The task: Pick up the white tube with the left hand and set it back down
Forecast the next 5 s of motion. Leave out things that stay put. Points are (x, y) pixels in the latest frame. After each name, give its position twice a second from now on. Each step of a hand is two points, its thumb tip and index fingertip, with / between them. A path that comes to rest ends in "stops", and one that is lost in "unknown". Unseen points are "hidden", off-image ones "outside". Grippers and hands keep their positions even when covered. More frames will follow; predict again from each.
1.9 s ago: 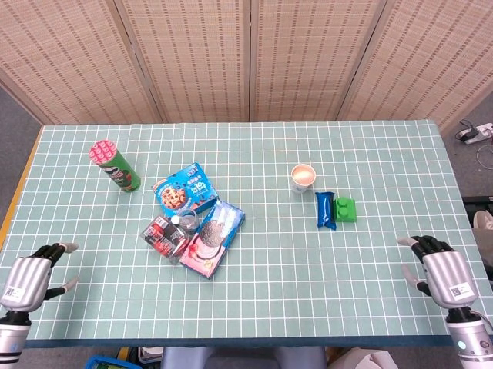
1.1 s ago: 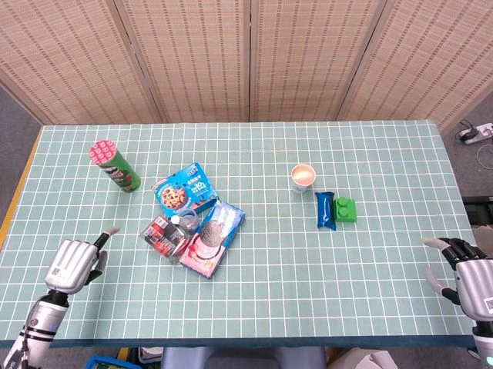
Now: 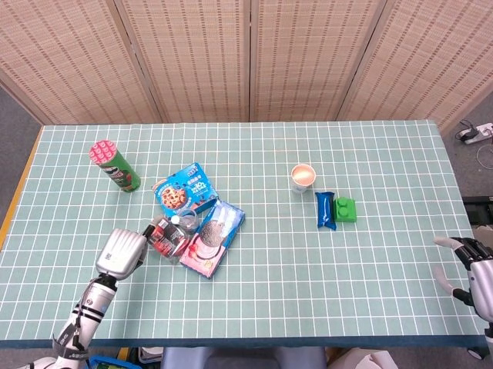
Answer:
left robot hand: (146, 244)/(162, 218) (165, 242)/(182, 216) (176, 241)/(191, 212) (172, 245)/(185, 206) (175, 243)/(184, 202) (185, 234)/(191, 199) (190, 229)/(193, 203) (192, 227)/(195, 206) (194, 225)/(196, 207) (196, 223)/(196, 208) (196, 221)/(196, 210)

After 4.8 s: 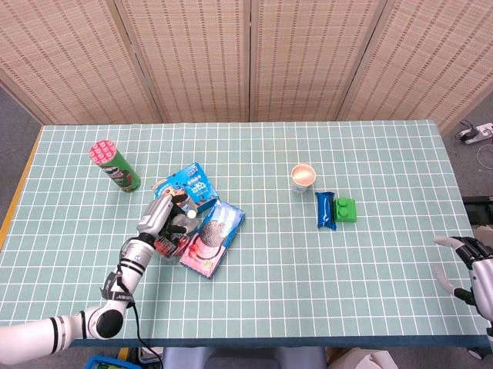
white translucent tube: (189, 221) (189, 220) (188, 219) (184, 216) (172, 212) (149, 208) (132, 207) (133, 210) (115, 206) (121, 209) (112, 208)
left robot hand: (196, 222)/(196, 209) (197, 220)/(197, 211) (196, 218)/(196, 210) (190, 214)/(190, 206) (179, 212)/(179, 204) (158, 207)/(157, 200) (138, 203)/(137, 197) (134, 207)/(134, 202) (120, 203)/(118, 198) (120, 205)/(119, 200) (115, 206)/(113, 200)
right robot hand: (436, 268)/(434, 240) (436, 268)/(434, 240) (436, 267)/(434, 240) (433, 267)/(431, 240) (431, 266)/(430, 240) (429, 266)/(427, 240) stops

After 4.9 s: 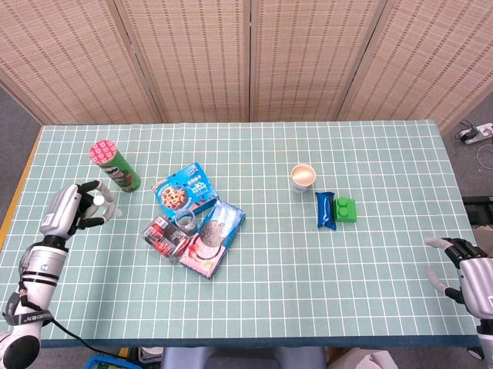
white translucent tube: (109, 207) (121, 212) (116, 213) (120, 214) (114, 209) (136, 209) (159, 209) (173, 208) (176, 208) stops
left robot hand: (113, 205)/(111, 200) (120, 207)/(120, 203) (119, 210)/(118, 205) (120, 209)/(119, 205) (118, 208)/(116, 203) (133, 204)/(132, 199) (160, 206)/(159, 200) (175, 205)/(175, 200) (179, 205)/(178, 200) (181, 207)/(180, 201) (183, 208)/(182, 203)

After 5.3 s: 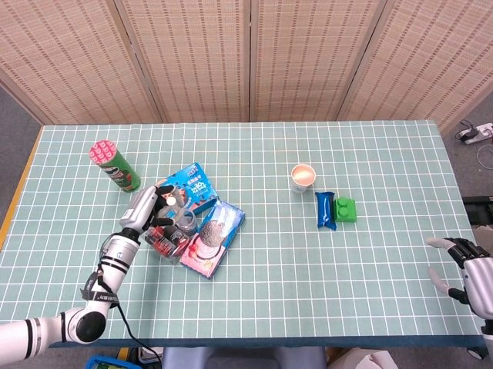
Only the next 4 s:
white translucent tube: (179, 211) (180, 214) (181, 216) (181, 219) stops
left robot hand: (183, 209)/(183, 204) (184, 210)/(183, 206) (184, 214)/(183, 210) (184, 220)/(184, 209) (179, 226)/(178, 202) (159, 234)/(157, 199) (118, 253)/(117, 216) (84, 279)/(85, 240) (76, 287)/(78, 249)
right robot hand: (430, 268)/(427, 241) (431, 268)/(428, 241) (431, 268)/(428, 241) (430, 268)/(427, 241) (429, 268)/(426, 241) (428, 268)/(425, 242) (422, 269)/(418, 243) (416, 270)/(412, 244) (418, 268)/(414, 243)

